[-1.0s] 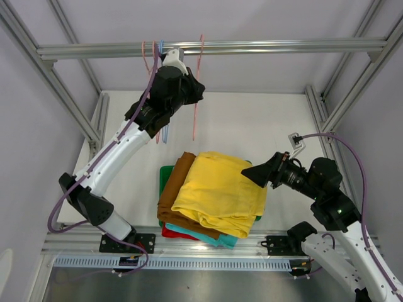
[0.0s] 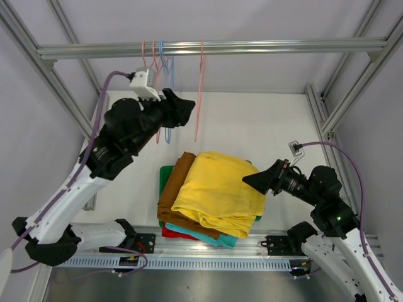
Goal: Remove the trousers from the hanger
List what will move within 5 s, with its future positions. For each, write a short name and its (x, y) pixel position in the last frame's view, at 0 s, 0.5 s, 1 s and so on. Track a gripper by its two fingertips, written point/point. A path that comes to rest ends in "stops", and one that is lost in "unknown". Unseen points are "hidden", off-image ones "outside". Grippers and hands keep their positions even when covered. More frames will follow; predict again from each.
pink wire hanger: (150, 92) (150, 92) (150, 92) (150, 92) (150, 92) (154, 92) (163, 92) (174, 92) (185, 92) (195, 92) (199, 92)
pink wire hanger: (160, 93) (161, 93) (162, 93) (161, 93) (162, 93) (161, 93) (166, 93) (177, 93) (187, 93) (198, 93) (200, 93)
blue wire hanger: (167, 92) (166, 92) (166, 92) (166, 92) (166, 92) (166, 92) (170, 92) (180, 92) (191, 92) (201, 92) (203, 92)
blue wire hanger: (169, 93) (168, 93) (168, 93) (168, 93) (169, 93) (170, 93) (174, 93) (184, 93) (194, 93) (203, 93) (205, 93)
left gripper: (169, 90)/(195, 103) (144, 114)/(158, 122) (138, 121)/(149, 123) (140, 133)/(149, 133) (141, 134)/(150, 134) (145, 135)/(153, 135) (157, 133)/(164, 135) (167, 132)/(175, 134) (177, 131)/(185, 134) (187, 131)/(195, 134) (173, 136)/(185, 139)
right gripper: (242, 179)/(245, 181) (242, 182)/(244, 184) (242, 184)/(245, 186) (241, 186)/(244, 188) stops

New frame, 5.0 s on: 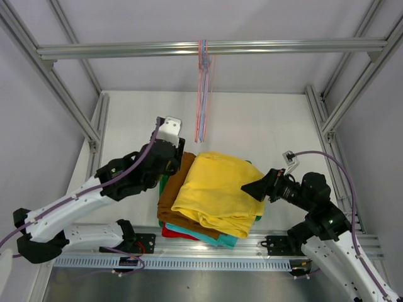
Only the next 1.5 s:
left gripper: (172, 137)/(184, 140) (154, 137)/(172, 140) (129, 139)/(152, 141) (108, 140)/(135, 141)
right gripper: (241, 187)/(244, 189) (249, 153)/(272, 168) (258, 148)/(276, 157) (266, 145)/(280, 148)

